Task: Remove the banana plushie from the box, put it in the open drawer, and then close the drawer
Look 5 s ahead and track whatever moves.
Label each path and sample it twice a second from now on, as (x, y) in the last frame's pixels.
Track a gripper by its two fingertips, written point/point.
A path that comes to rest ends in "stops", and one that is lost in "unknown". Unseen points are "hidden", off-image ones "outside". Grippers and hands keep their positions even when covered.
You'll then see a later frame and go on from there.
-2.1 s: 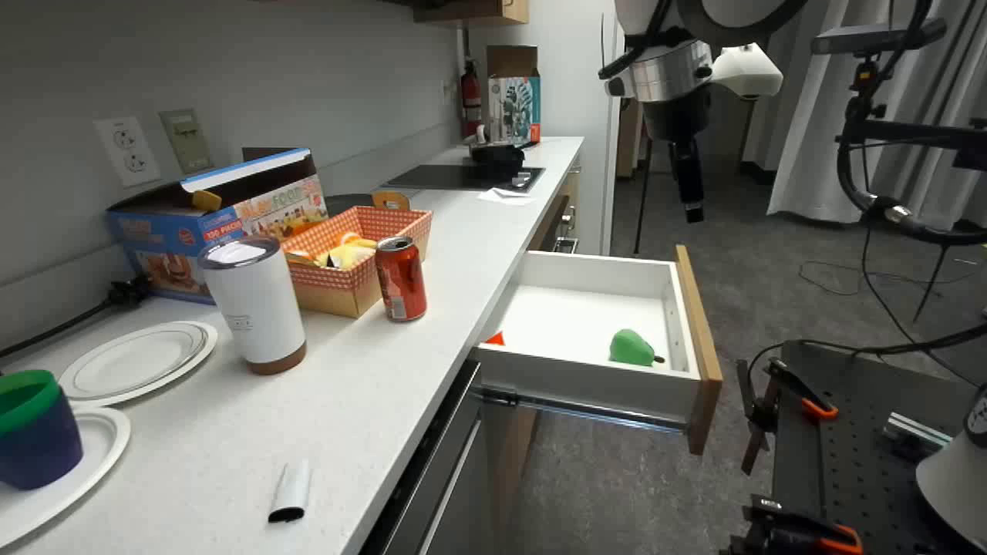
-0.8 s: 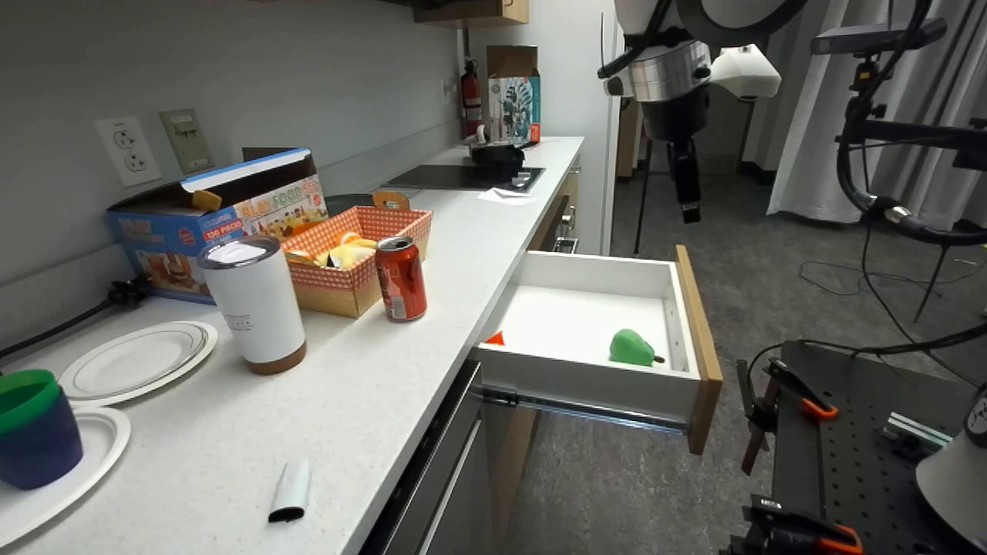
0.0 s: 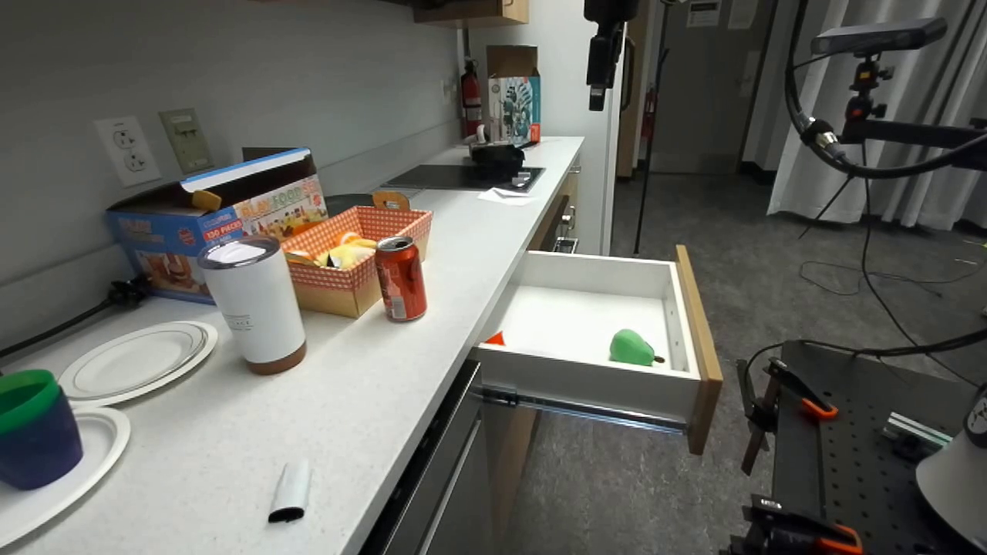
yellow banana plushie: (350, 253) (350, 253) (350, 253) (350, 253) (350, 253) (350, 253) (350, 253) (349, 254) (349, 254) (337, 240) (325, 225)
gripper: (607, 87)/(598, 108) (579, 98)/(569, 116) (451, 104)/(433, 118) (419, 108)/(398, 123) (402, 147)/(380, 165) (369, 190)/(345, 213) (367, 220)/(345, 244) (371, 240)/(349, 263) (360, 248)/(346, 261) (340, 232)/(340, 232) (323, 189)/(323, 189)

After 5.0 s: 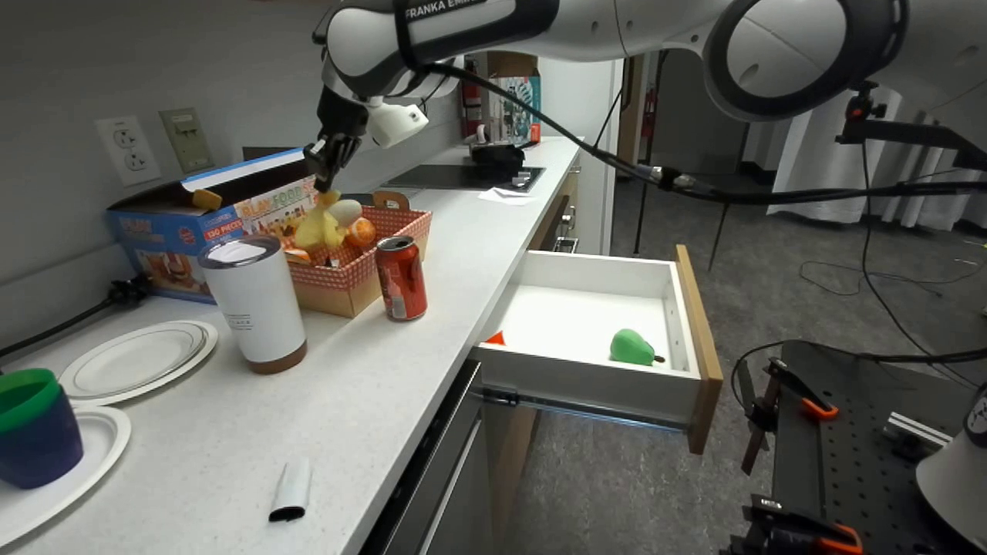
yellow banana plushie: (325, 225) (344, 163) (413, 163) (497, 207) (569, 269) (595, 328) stops
gripper: (323, 189)/(323, 189) (344, 126)/(343, 126) (414, 129)/(414, 129) (499, 178)/(499, 178) (584, 230)/(577, 234) (611, 215)/(589, 226) (613, 215)/(590, 226) (604, 203)/(575, 221) (631, 211)/(602, 236) (697, 215)/(667, 245) (736, 228)/(705, 258)

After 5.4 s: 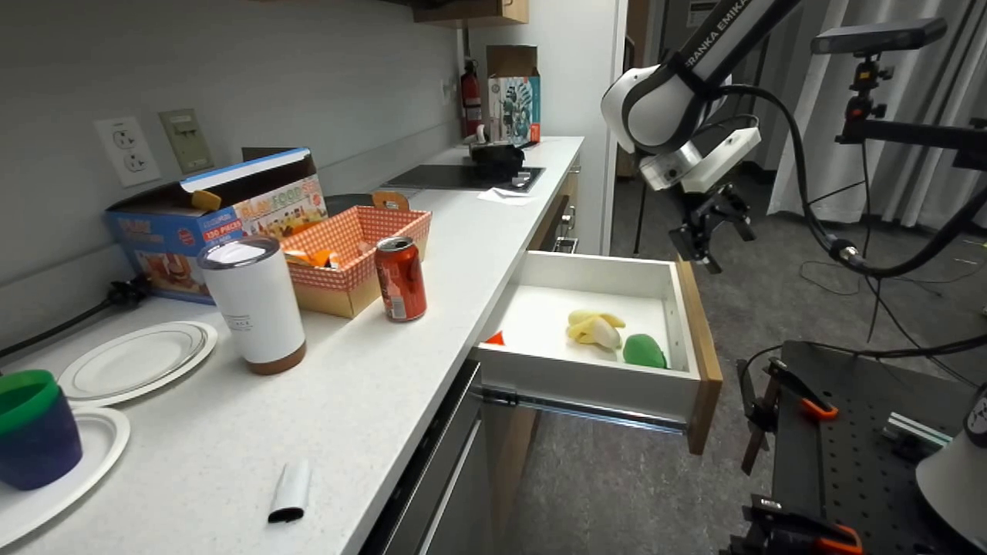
gripper: (749, 240)/(718, 270) (753, 245)/(722, 277) (752, 243)/(721, 275) (720, 178)/(685, 217) (713, 172)/(678, 213) (687, 191)/(651, 225) (710, 233)/(673, 264) (766, 252)/(728, 284) (774, 271)/(738, 305) (759, 283)/(720, 313) (701, 283)/(662, 313)

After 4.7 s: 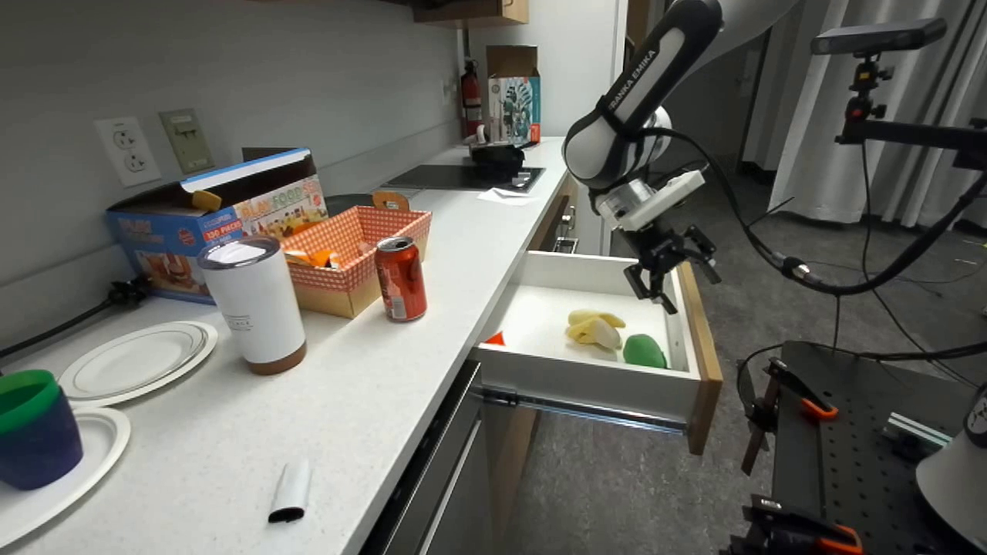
yellow banana plushie: (595, 328) (595, 328) (595, 328) (595, 328) (595, 328) (589, 328) (580, 327) (520, 319) hidden hidden hidden
white drawer with wooden front: (594, 333) (594, 333) (594, 333) (594, 333) (594, 333) (587, 332) (577, 331) (509, 325) (460, 321) (453, 320) (449, 319)
green pear plushie: (643, 353) (643, 353) (643, 353) (643, 353) (643, 353) (637, 352) (626, 351) (555, 342) (503, 335) (496, 334) (492, 333)
gripper: (717, 282)/(677, 311) (702, 284)/(663, 314) (702, 282)/(663, 312) (717, 210)/(673, 248) (755, 228)/(715, 269) (760, 271)/(723, 312) (738, 279)/(695, 314) (657, 308)/(607, 326) (593, 320)/(544, 328) (616, 284)/(568, 287) (678, 236)/(629, 240)

